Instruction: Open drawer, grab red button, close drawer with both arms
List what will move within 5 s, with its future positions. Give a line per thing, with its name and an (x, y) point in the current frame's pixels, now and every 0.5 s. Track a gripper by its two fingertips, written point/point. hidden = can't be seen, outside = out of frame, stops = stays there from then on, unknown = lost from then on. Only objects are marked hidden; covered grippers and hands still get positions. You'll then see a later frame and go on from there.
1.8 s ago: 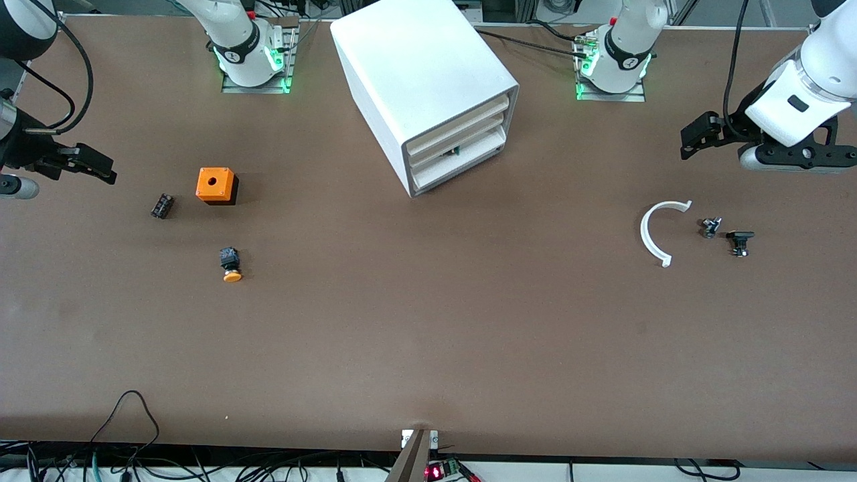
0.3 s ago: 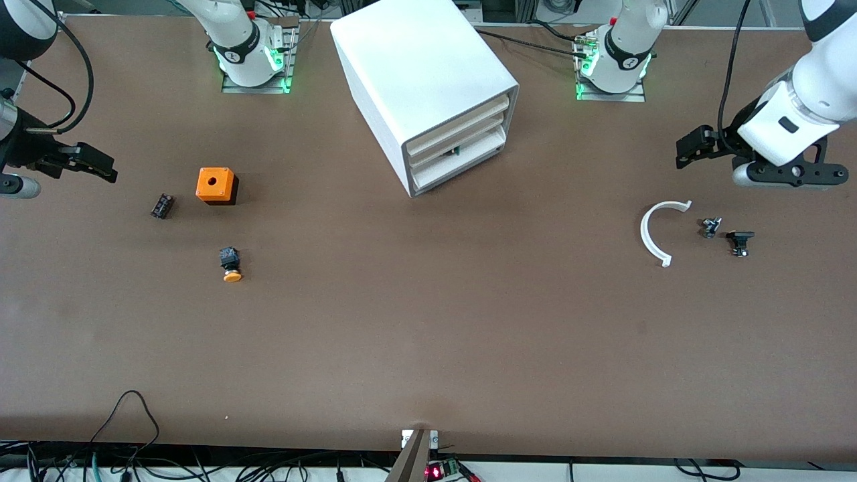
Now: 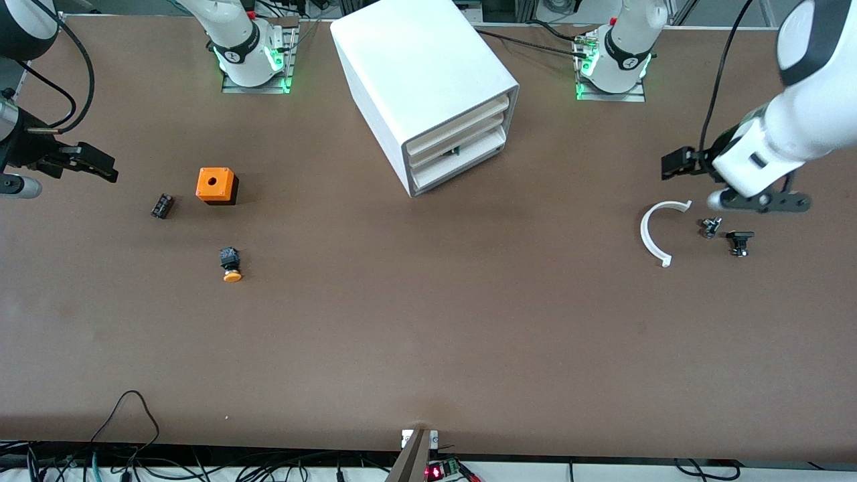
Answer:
white drawer: (441, 110) (441, 110) (441, 110) (441, 110) (441, 110) (456, 131) (473, 160) (475, 167) stops
robot's left gripper: (663, 175)/(711, 178) (578, 189)/(609, 193) (501, 154)/(521, 161) (471, 131)/(489, 140) (465, 129)/(478, 135) (482, 150)/(490, 154) (507, 187)/(518, 192) (580, 230)/(601, 238) (684, 181)/(722, 193) (721, 160)/(776, 157) (720, 168)/(774, 163)
robot's right gripper: (62, 174)/(113, 178) (64, 172)/(114, 176) (67, 168)/(118, 171) (71, 169)/(123, 171) (71, 168)/(122, 171) (69, 169)/(121, 172) (127, 193)/(176, 189) (231, 236)/(277, 221) (347, 240)/(377, 205) (437, 223)/(450, 184) (457, 220)/(461, 184)

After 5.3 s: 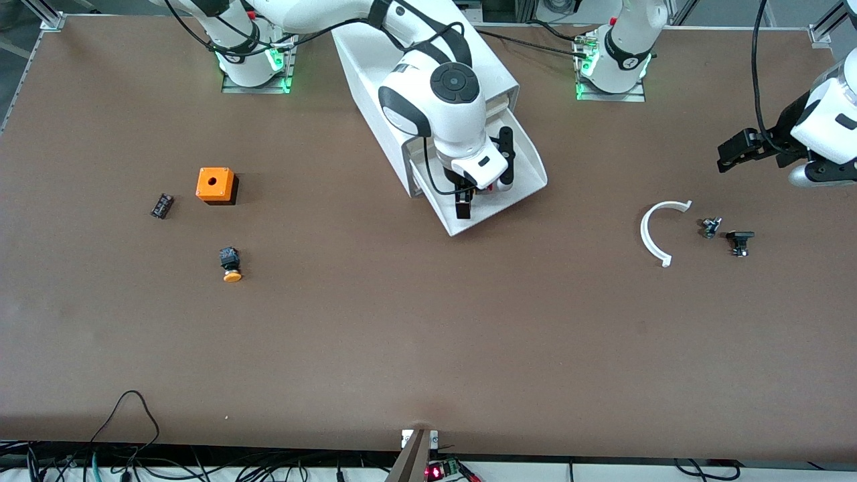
white drawer: (475, 167) (475, 167) (475, 167) (475, 167) (475, 167) (475, 167) (475, 167) (475, 167) (475, 167) (470, 159) (458, 142)
red push button with black body: (474, 185) (474, 185) (474, 185) (475, 187) (478, 191) (451, 205) (364, 249) (304, 280) hidden hidden (284, 270)
robot's left gripper: (721, 167)/(775, 163) (721, 168)/(775, 163) (721, 168)/(775, 163) (721, 168)/(775, 163) (721, 168)/(775, 163) (721, 168)/(774, 163) (718, 170)/(771, 166) (697, 185)/(747, 181) (602, 254)/(640, 243) (517, 248)/(548, 234) (475, 194)/(506, 182)
robot's right gripper: (464, 216)/(465, 181) (466, 207)/(465, 172) (467, 205)/(466, 170) (464, 207)/(463, 180) (466, 203)/(465, 188) (461, 208)/(464, 192) (354, 244)/(371, 230) (260, 266)/(280, 261) (255, 271)/(272, 267) (270, 263)/(286, 261) (257, 261)/(289, 262)

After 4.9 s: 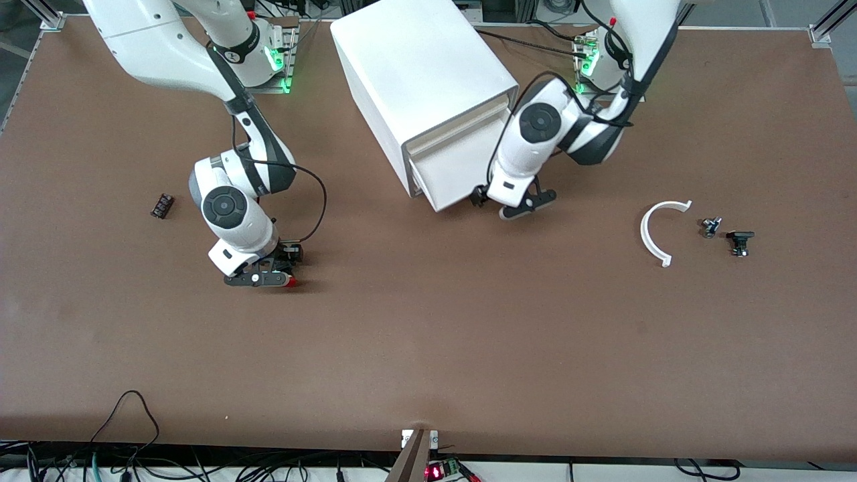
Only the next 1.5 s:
white drawer: (461, 146) (441, 110) stops
robot's left gripper: (479, 202)/(510, 189) (453, 160)/(486, 152) (507, 214)/(541, 203) (635, 208)/(677, 196)
robot's right gripper: (262, 262)/(290, 262) (228, 255)/(270, 260) (152, 248)/(195, 261) (71, 196)/(125, 206)

